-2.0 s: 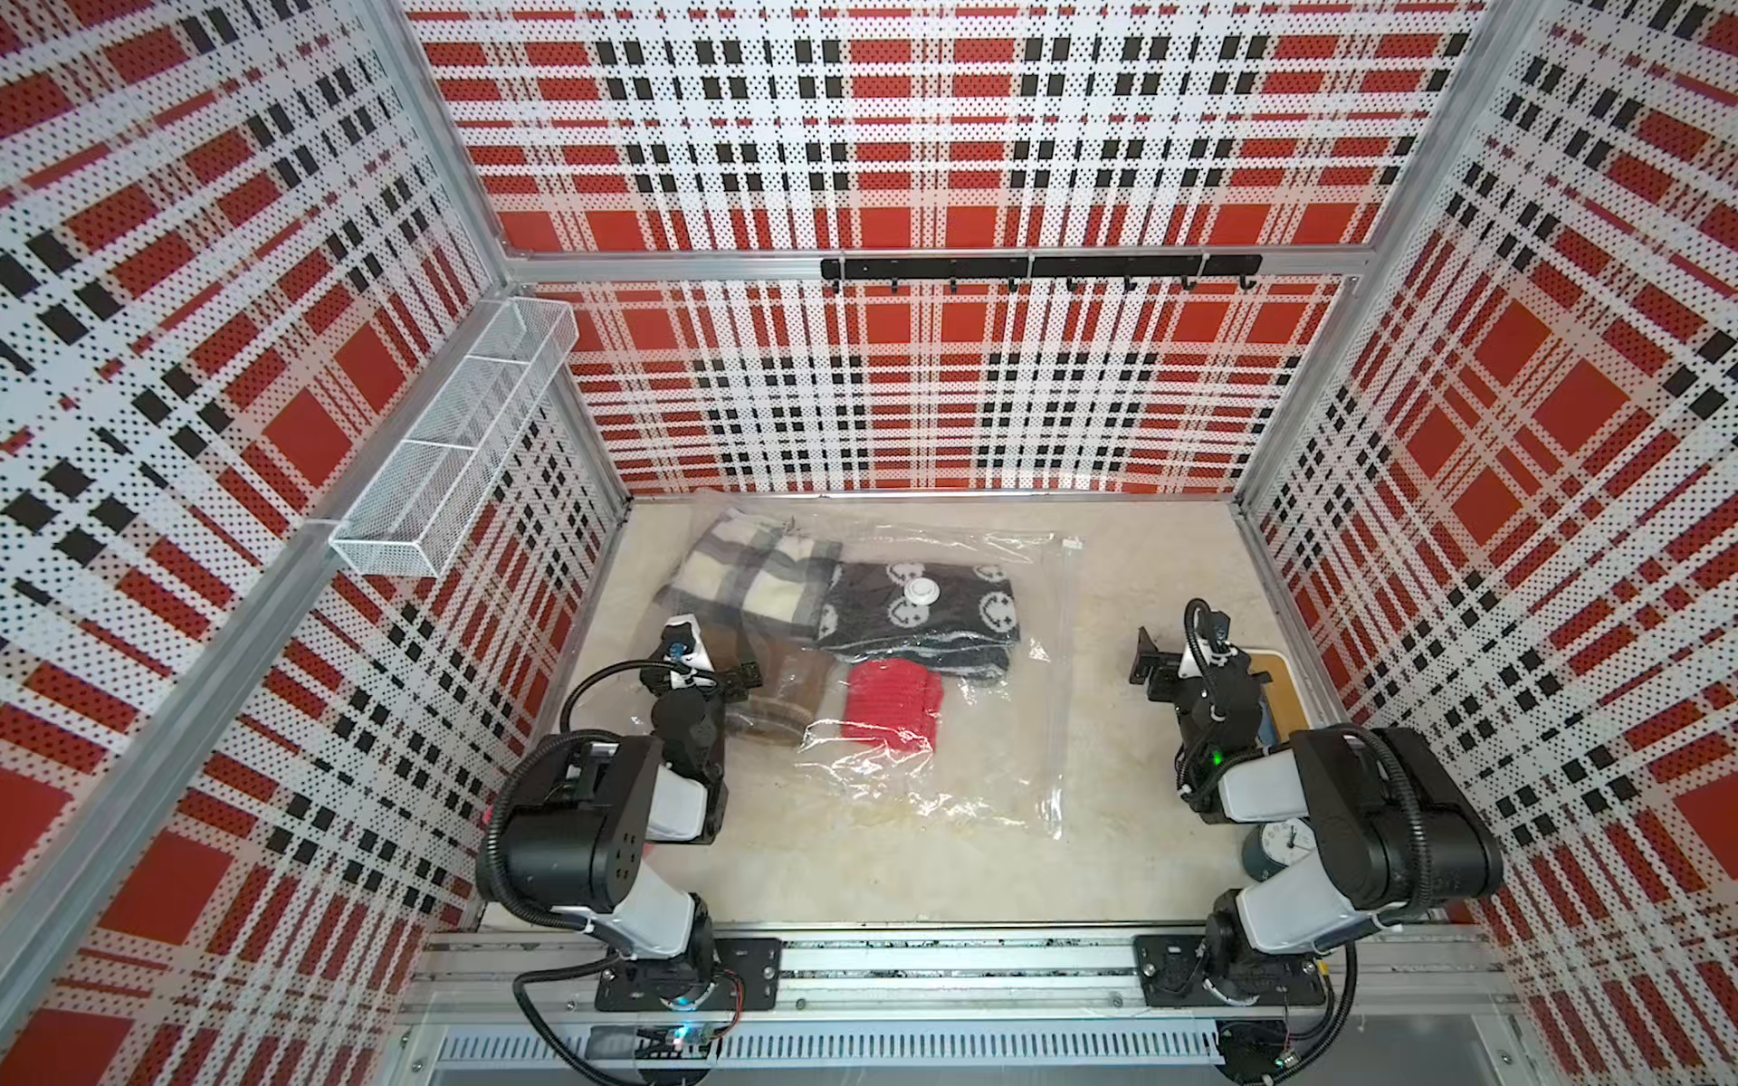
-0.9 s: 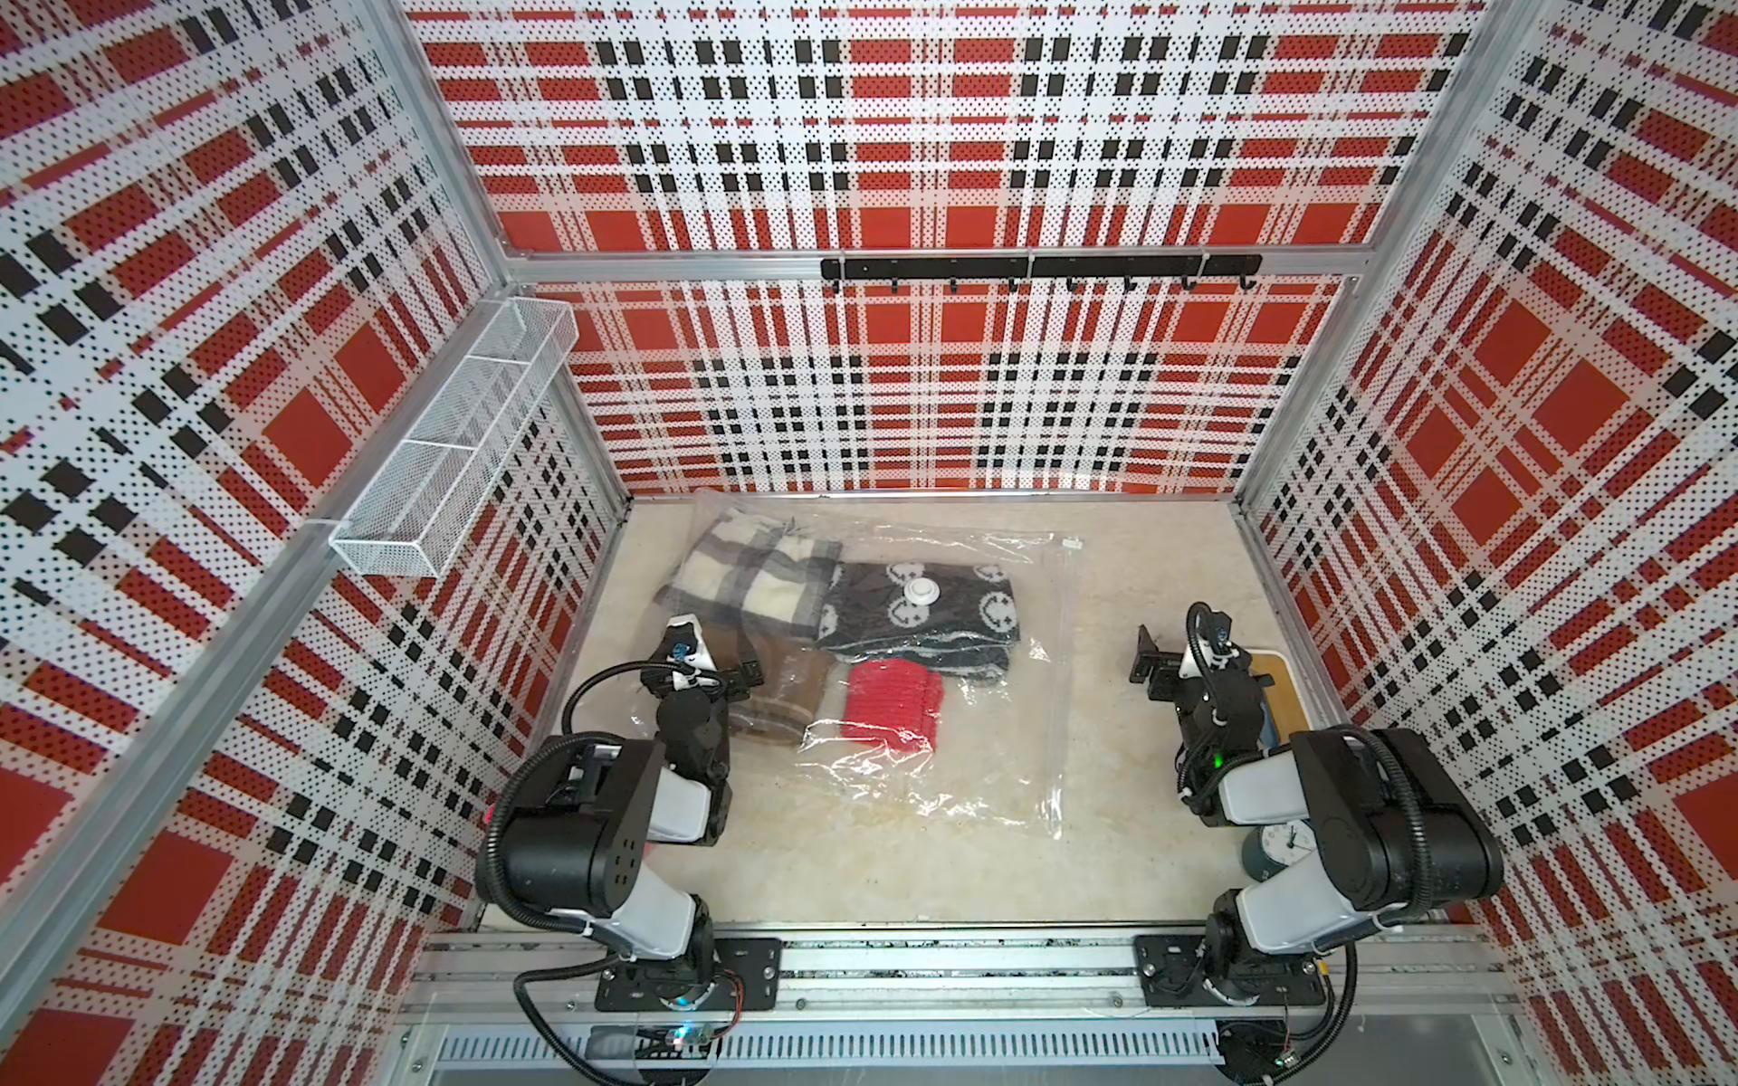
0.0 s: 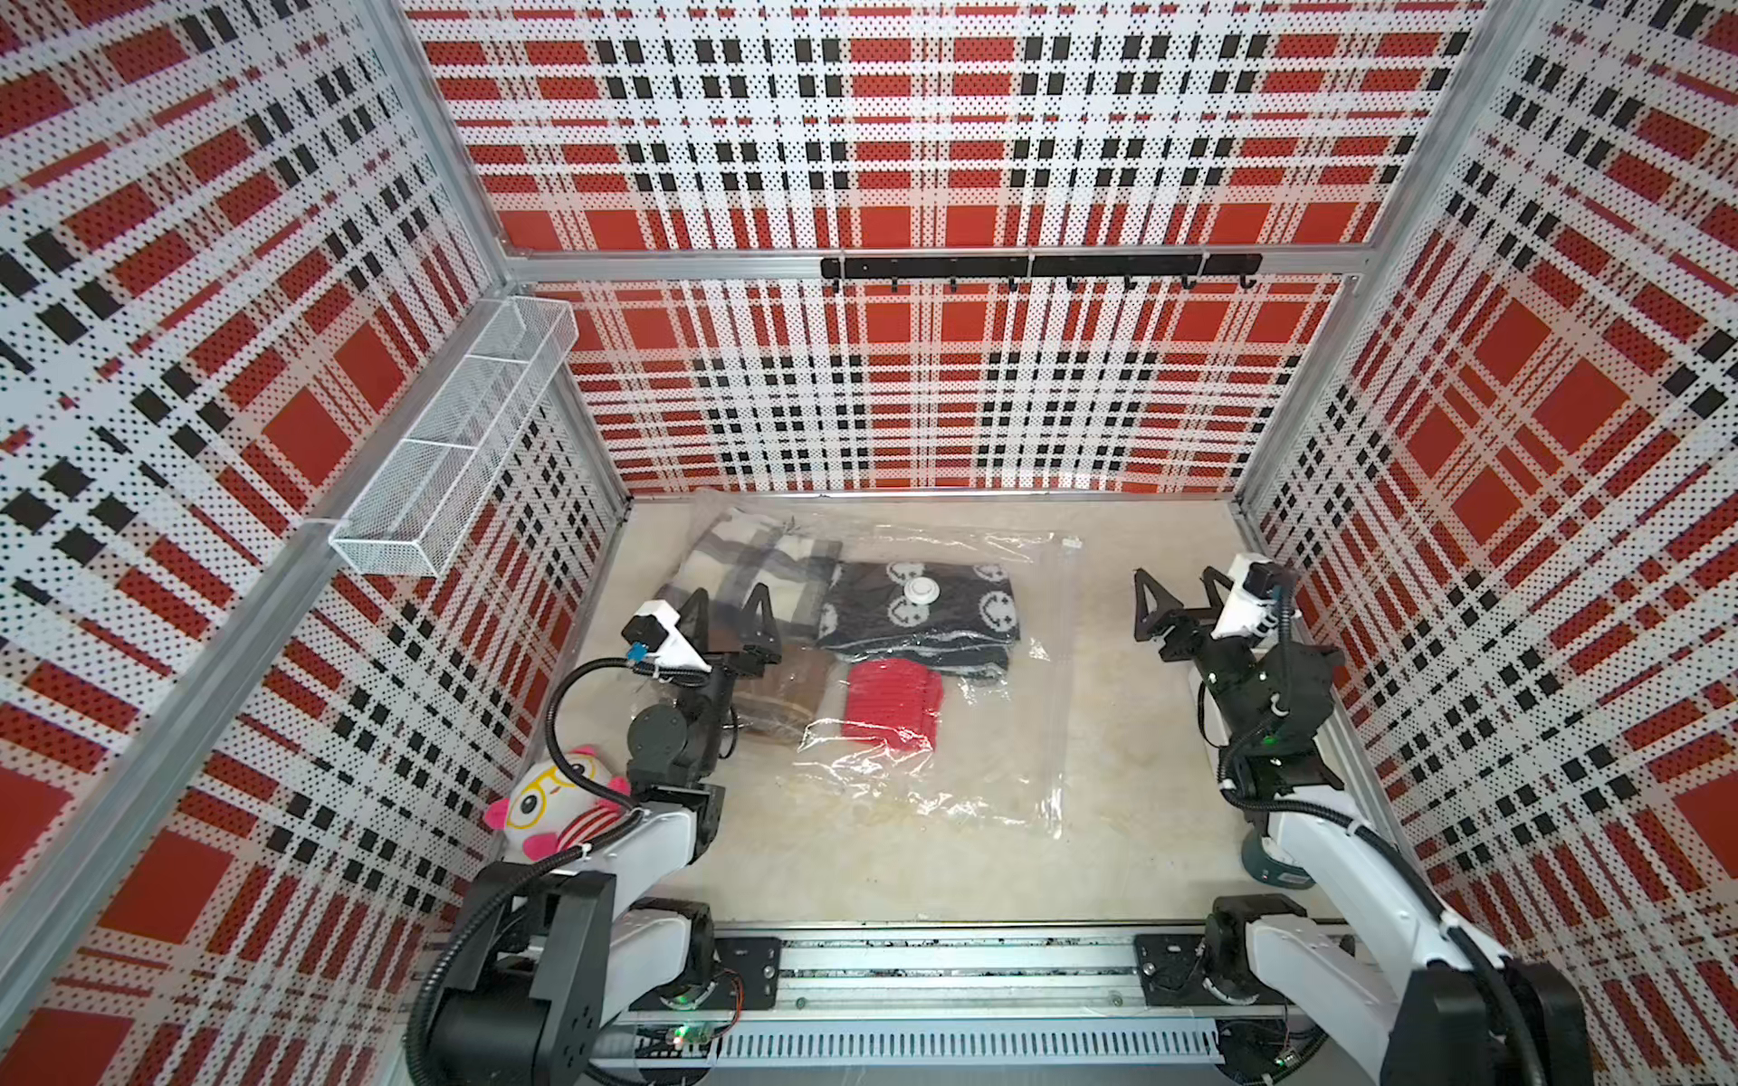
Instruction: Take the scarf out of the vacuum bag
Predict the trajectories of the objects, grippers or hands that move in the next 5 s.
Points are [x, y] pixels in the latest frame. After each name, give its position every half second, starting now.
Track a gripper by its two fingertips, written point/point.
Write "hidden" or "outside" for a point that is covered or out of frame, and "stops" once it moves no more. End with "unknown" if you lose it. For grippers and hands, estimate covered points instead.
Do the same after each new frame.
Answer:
robot's left gripper: [704, 592]/[762, 589] [781, 593]/[803, 589] [867, 564]/[921, 569] [995, 612]/[1053, 631] [1036, 656]/[1084, 678] [1041, 670]/[1067, 683] [1039, 671]/[1041, 672] [1014, 633]/[1015, 633] [997, 615]/[998, 615] [980, 626]/[982, 626] [967, 617]/[968, 617]
robot's right gripper: [1140, 573]/[1203, 572] [1145, 600]/[1199, 613] [1124, 609]/[1177, 619] [1132, 612]/[1187, 629] [1137, 611]/[1192, 630] [1137, 611]/[1191, 631] [1134, 613]/[1187, 632] [1100, 618]/[1147, 635] [1037, 625]/[1077, 633] [995, 587]/[1029, 598] [987, 579]/[1018, 592]

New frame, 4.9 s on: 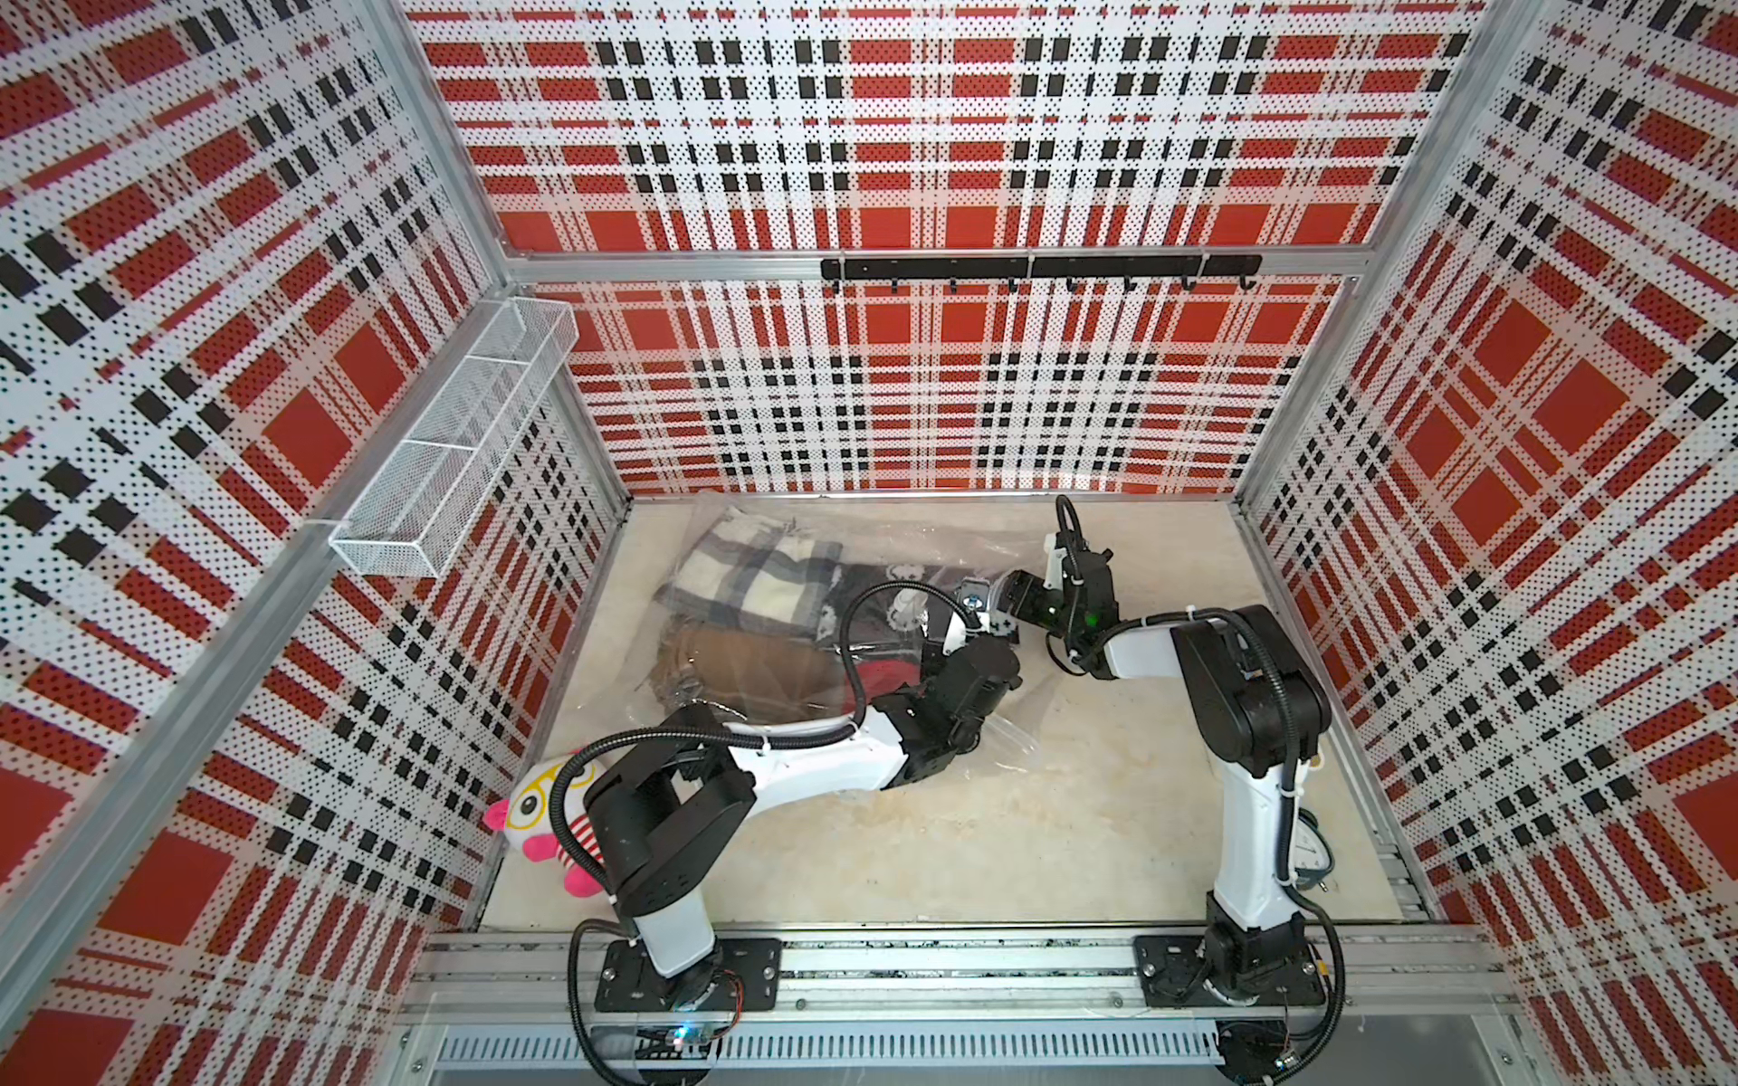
black scarf with white smiley pattern: [918, 616] [907, 614] [904, 614] [904, 614] [904, 614] [923, 619] [962, 626] [993, 623] [1021, 621] [1054, 611] [1065, 611]
robot's left gripper: [971, 620]/[972, 621] [937, 621]/[939, 621] [934, 626]/[935, 626] [948, 635]/[949, 635] [949, 634]/[950, 634] [948, 634]/[950, 634] [940, 635]/[942, 635] [935, 634]/[936, 634] [935, 639]/[936, 639] [948, 643]/[949, 643] [949, 642]/[950, 643]
robot's right gripper: [990, 577]/[1022, 591] [965, 579]/[978, 585] [970, 587]/[996, 597] [961, 599]/[995, 612] [963, 618]/[1000, 632] [969, 626]/[973, 627] [1021, 628]/[1026, 630] [1052, 627]/[1058, 629] [1091, 609]/[1096, 612] [1126, 589]/[1133, 592] [1150, 569]/[1216, 593]

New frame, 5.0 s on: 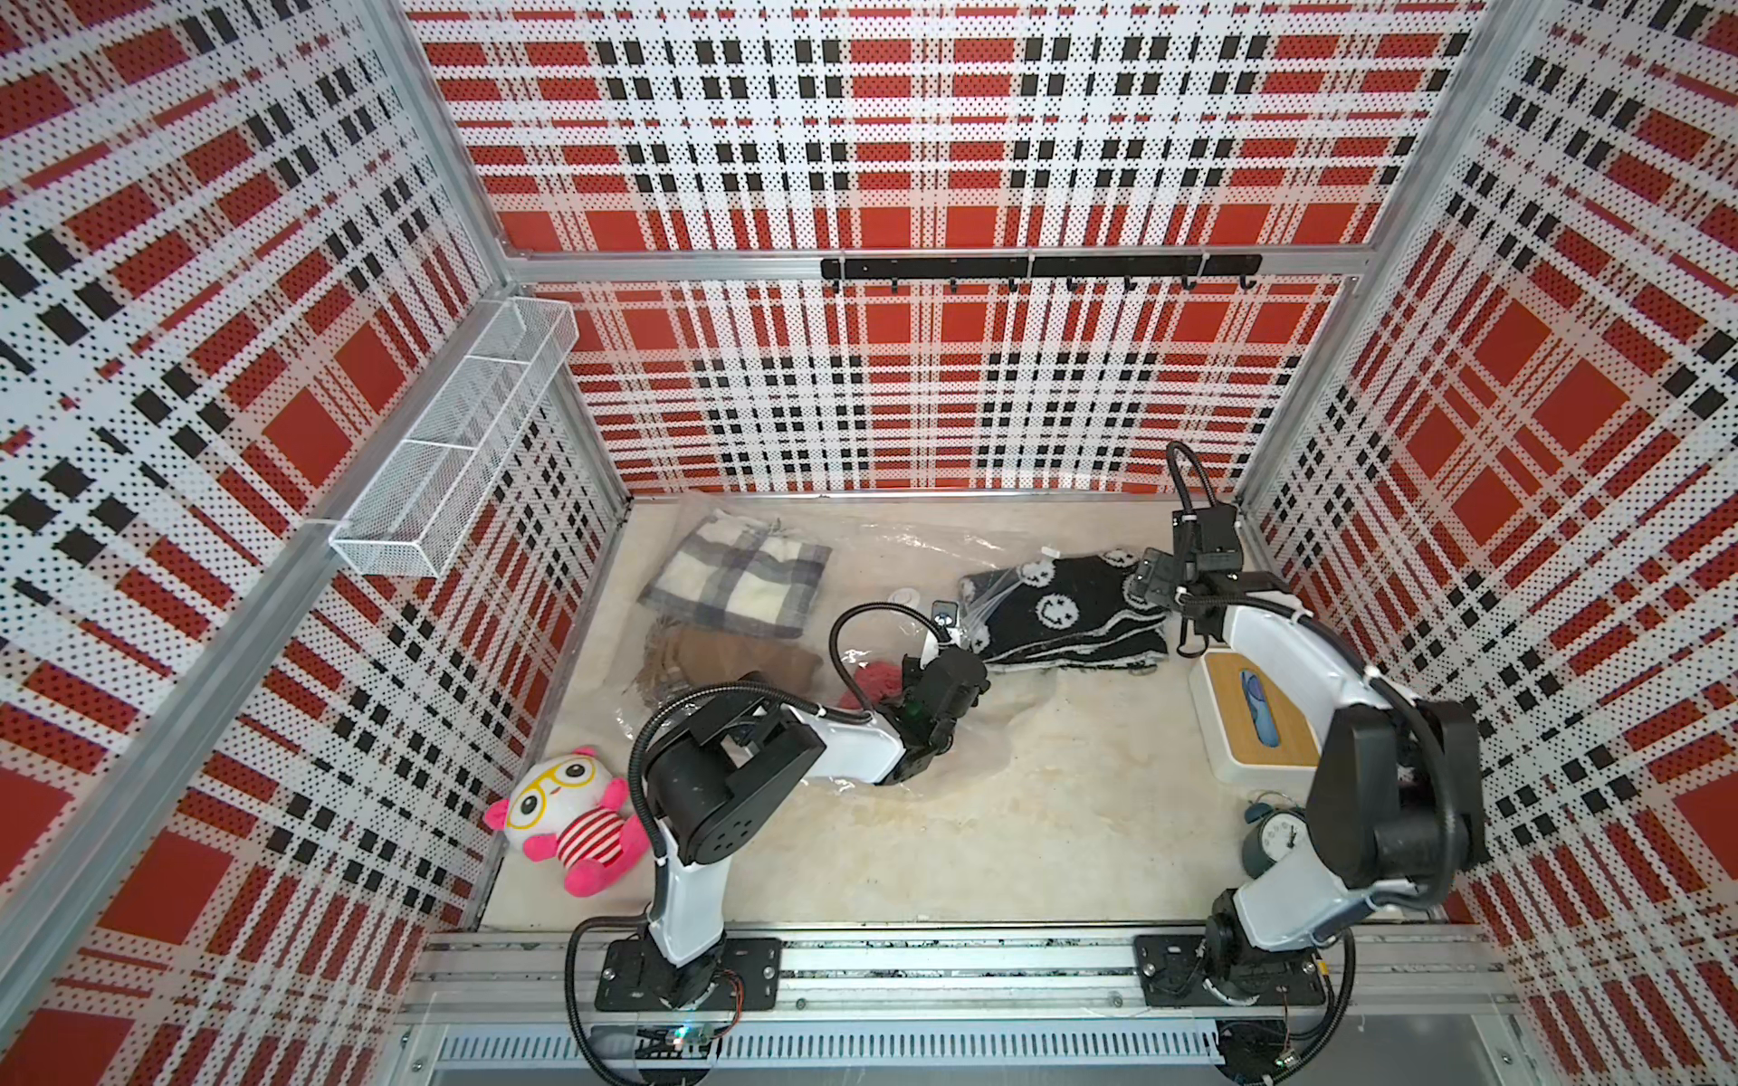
black scarf with white smiley pattern: [1065, 611] [1065, 611] [1065, 611] [1065, 611] [1065, 611] [1071, 611] [1097, 609] [1120, 599] [1130, 589] stops
robot's left gripper: [949, 642]/[950, 643] [951, 645]/[953, 645] [957, 648]/[959, 648] [959, 647]/[960, 647] [964, 647]/[966, 648] [965, 644]/[967, 645] [961, 640]/[962, 640] [947, 625]/[949, 625] [930, 607]/[932, 607] [933, 608]/[935, 608] [919, 607]/[921, 607]
robot's right gripper: [1148, 573]/[1213, 596] [1161, 566]/[1197, 605] [1118, 598]/[1141, 650] [1076, 631]/[1095, 686] [1066, 630]/[1074, 659] [1081, 641]/[1082, 644] [1119, 638]/[1119, 642] [1150, 624]/[1150, 628] [1167, 613]/[1167, 617] [1162, 597]/[1162, 601] [1164, 598]/[1164, 602]

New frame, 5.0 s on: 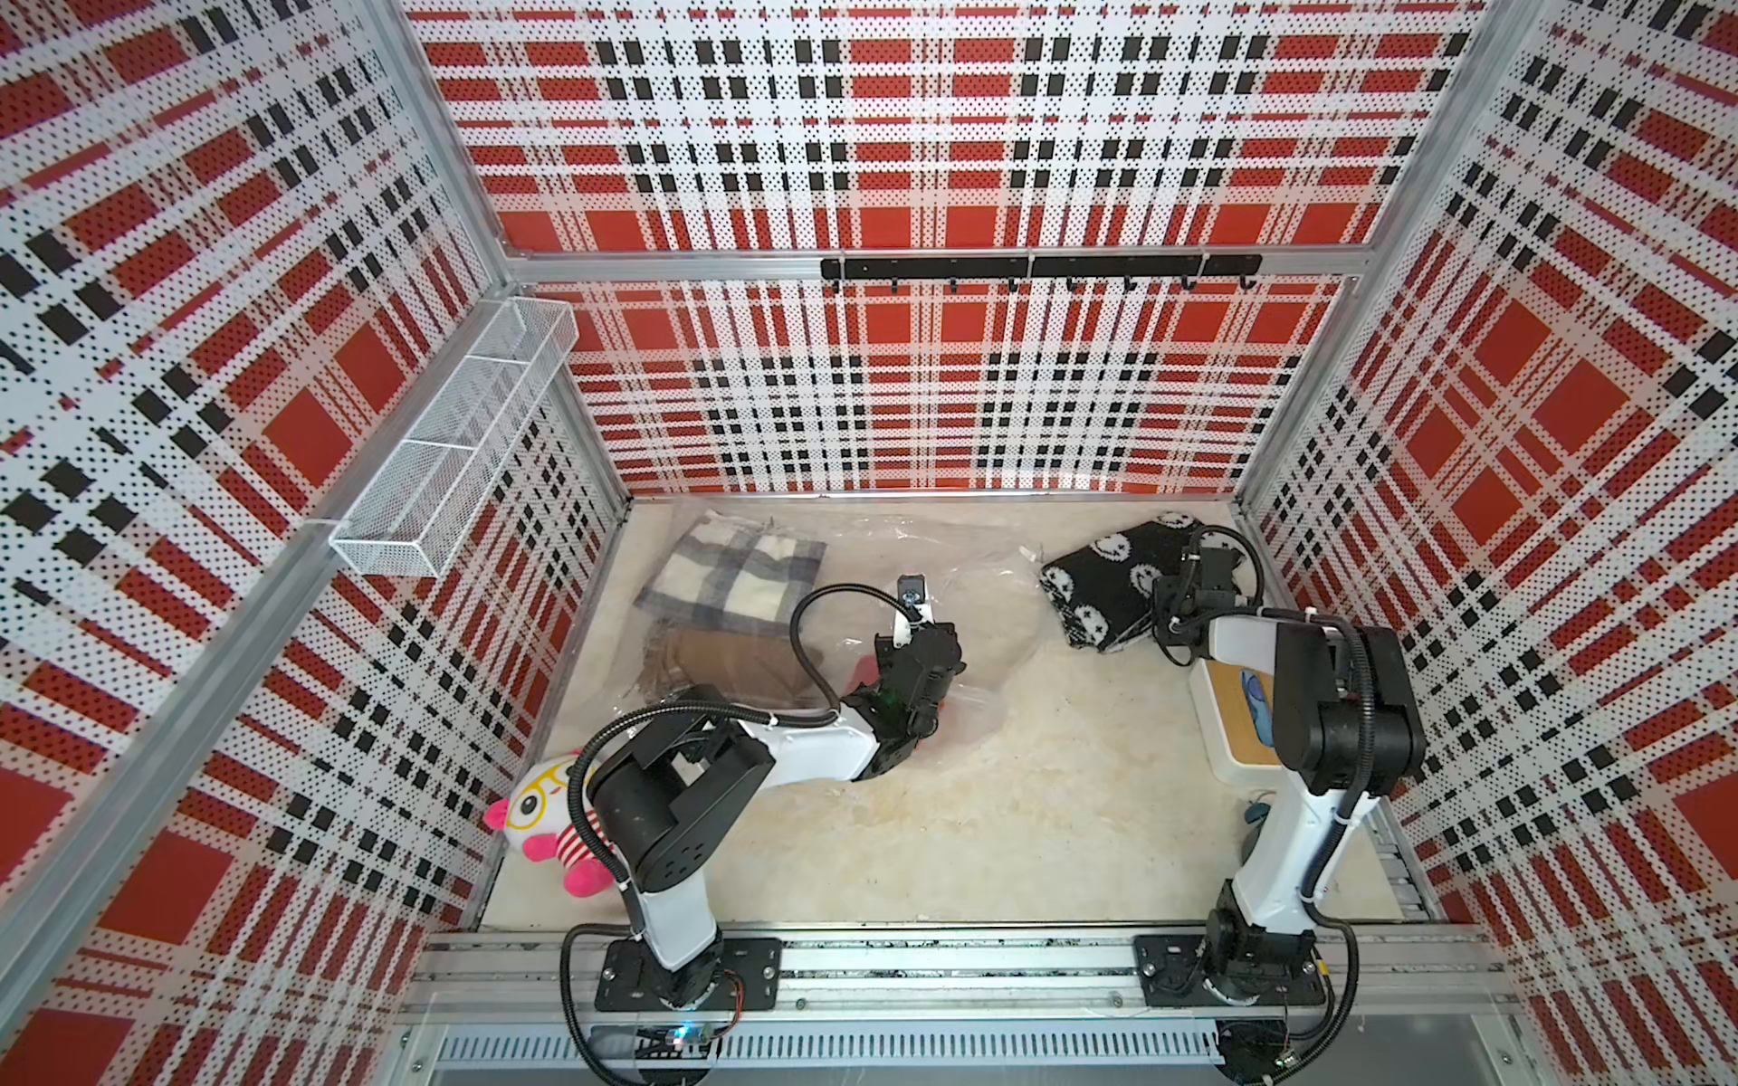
black scarf with white smiley pattern: [1138, 578] [1142, 568] [1146, 557] stops
robot's right gripper: [1164, 598]/[1164, 602] [1172, 598]/[1172, 602] [1164, 579]/[1164, 583] [1162, 569]/[1162, 573] [1163, 551]/[1170, 586] [1159, 555]/[1178, 610] [1136, 525]/[1177, 568] [1016, 551]/[1063, 563] [951, 602]/[987, 604] [929, 653]/[962, 648] [919, 674]/[950, 668]

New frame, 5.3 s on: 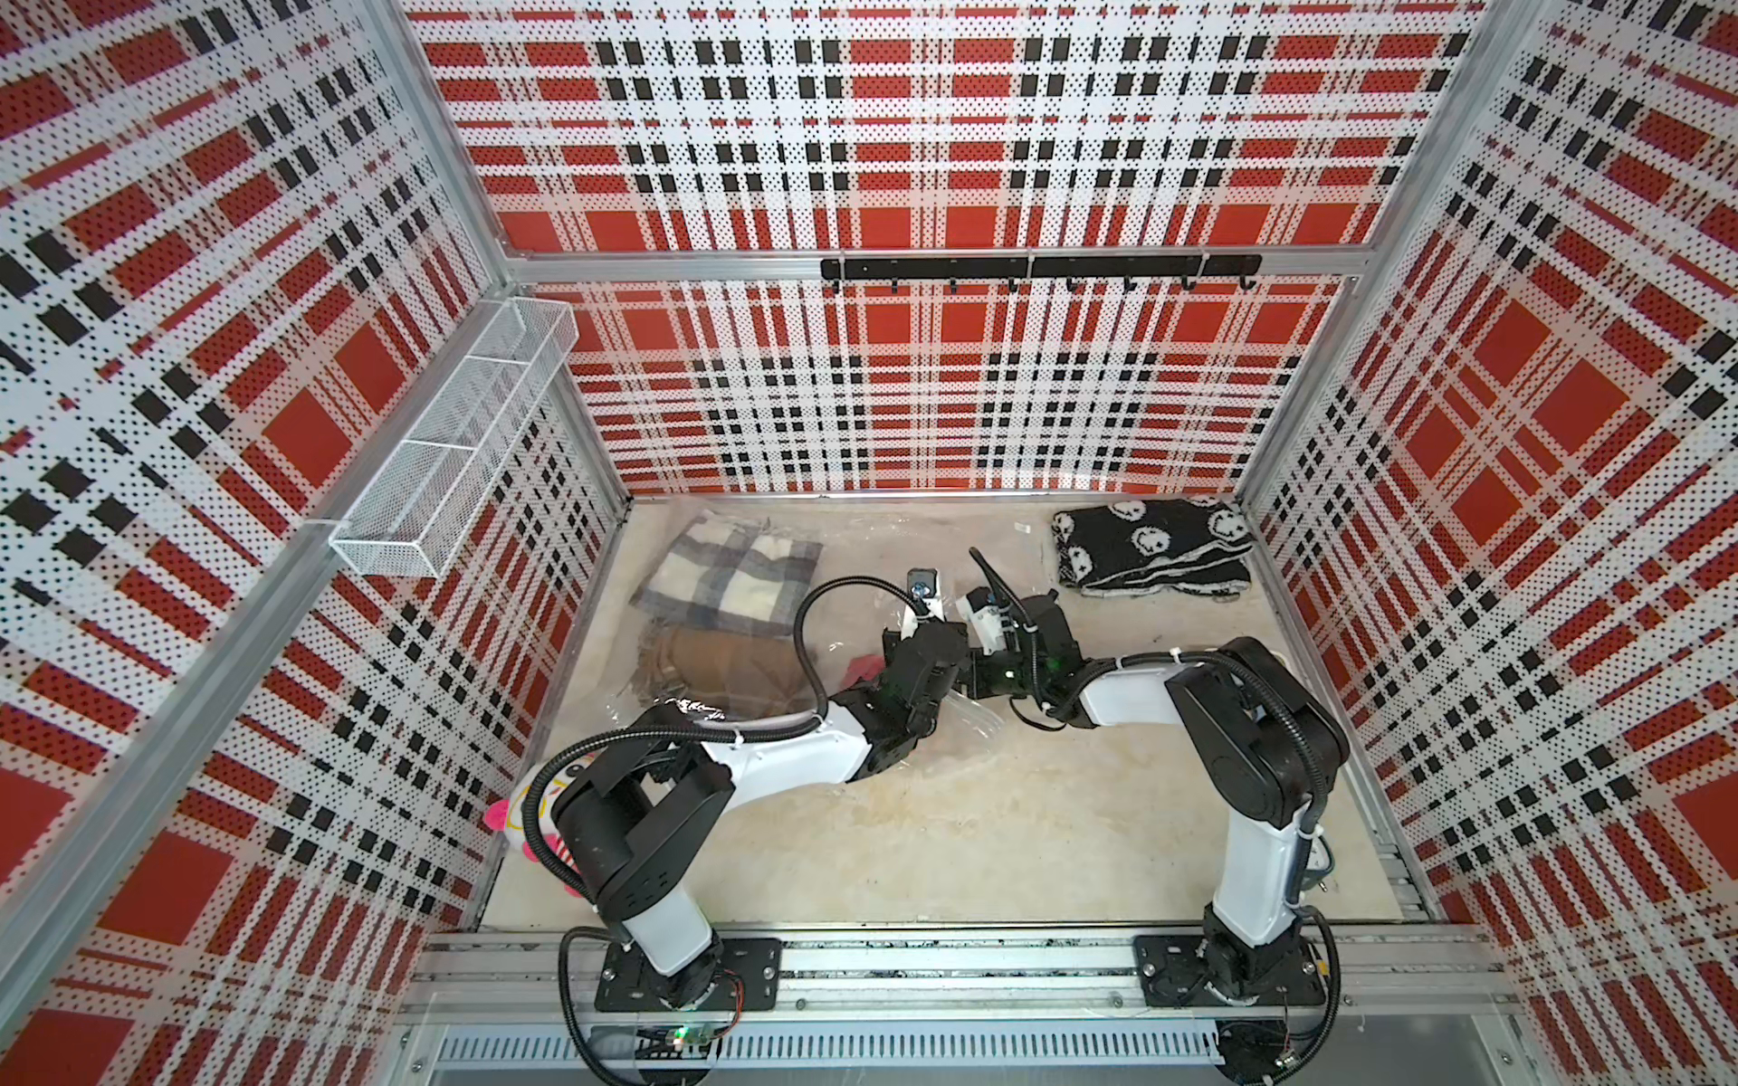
red knit scarf: [883, 700] [880, 700] [877, 703] [874, 703] [872, 703] [885, 697] [941, 673] [945, 670] [945, 668] [947, 667] [979, 659]
robot's left gripper: [938, 608]/[939, 608] [940, 608]/[941, 608] [929, 605]/[930, 605] [931, 601]/[933, 601] [922, 612]/[924, 612] [922, 618]/[923, 617] [933, 630]/[935, 630] [930, 644]/[931, 644] [931, 657]/[932, 657] stops
robot's right gripper: [921, 672]/[945, 670] [924, 686]/[951, 684] [910, 691]/[936, 689] [911, 702]/[938, 693] [892, 702]/[909, 698] [915, 694]/[916, 694] [975, 652]/[977, 652] [970, 629]/[1007, 629] [946, 635]/[981, 633] [956, 643]/[962, 643] [993, 640]/[996, 640]

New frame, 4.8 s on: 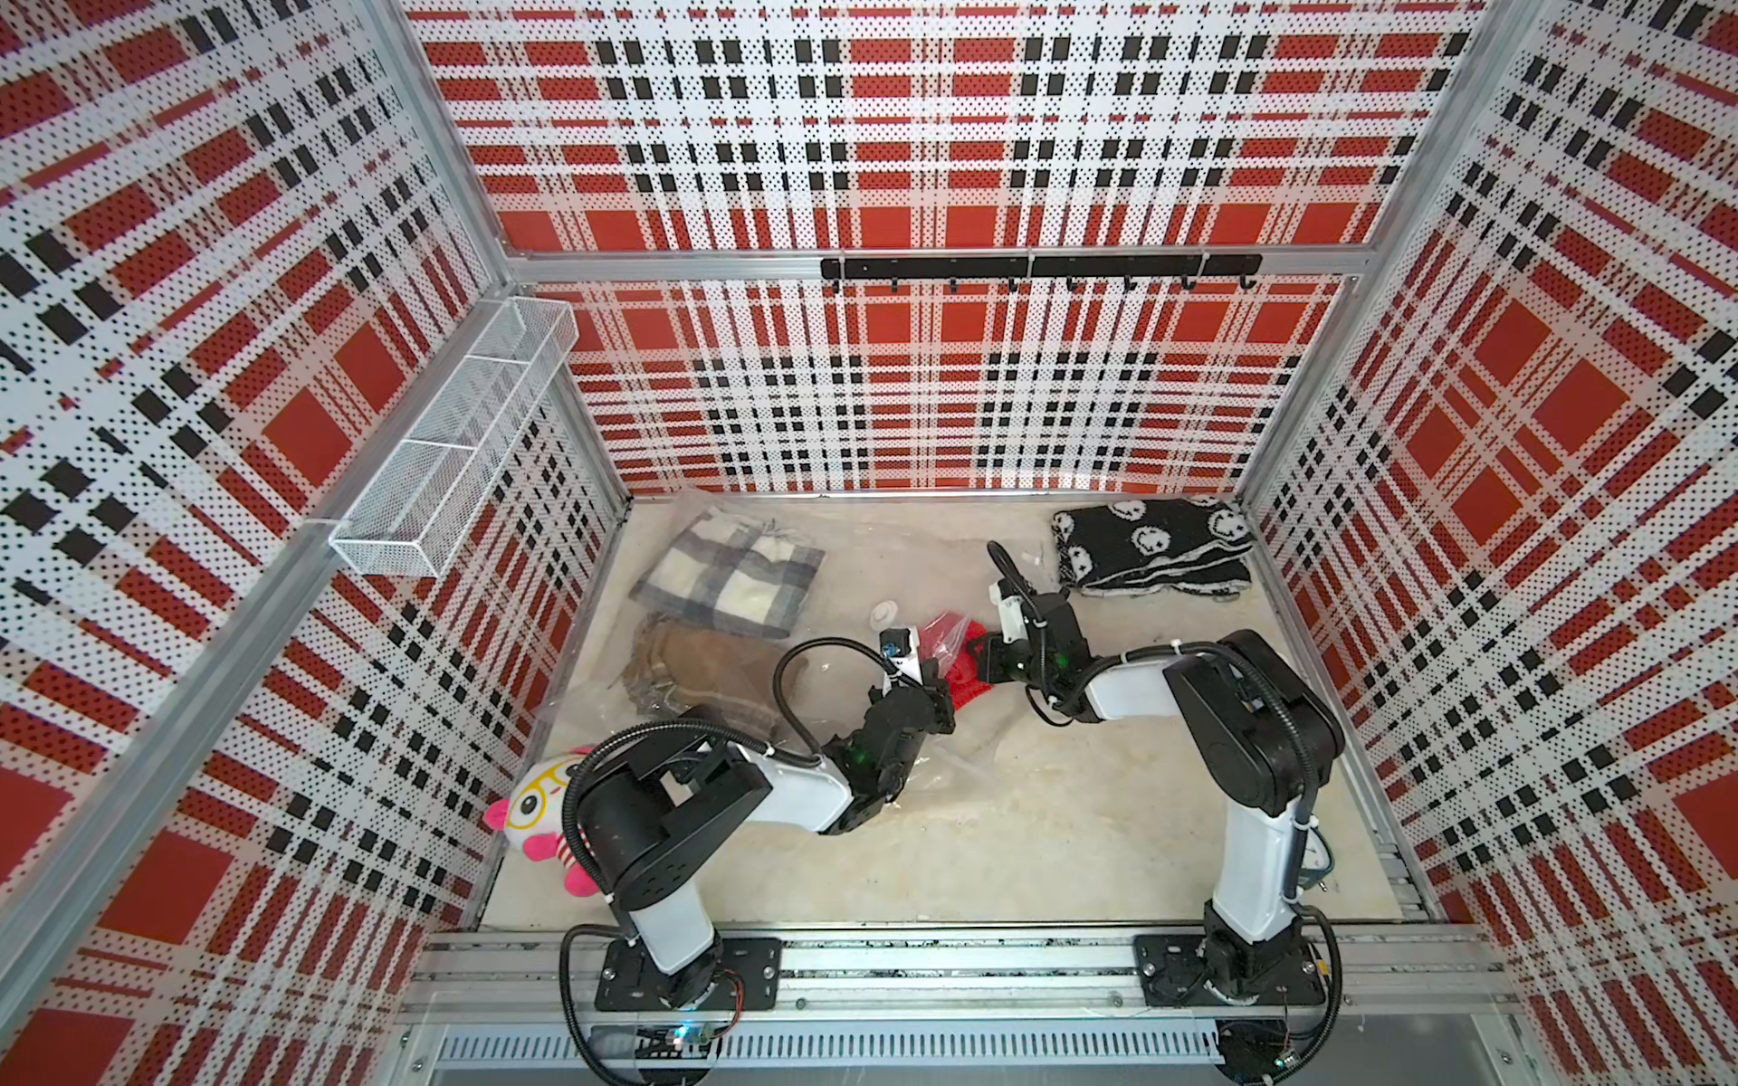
red knit scarf: [953, 665] [1018, 649] [1018, 649] [1018, 649] [1018, 649] [1021, 646] [1024, 641] [1043, 627] [1100, 595] [1075, 524] [1039, 514]
robot's right gripper: [970, 646]/[973, 646] [1034, 634]/[1037, 634] [1021, 625]/[1077, 624] [979, 645]/[1029, 630] [974, 648]/[1024, 632] [977, 663]/[1031, 648] [1004, 653]/[1027, 649] [1036, 636]/[1046, 635] [1100, 596]/[1108, 597] [1073, 502]/[1082, 503] [1030, 518]/[1037, 517]

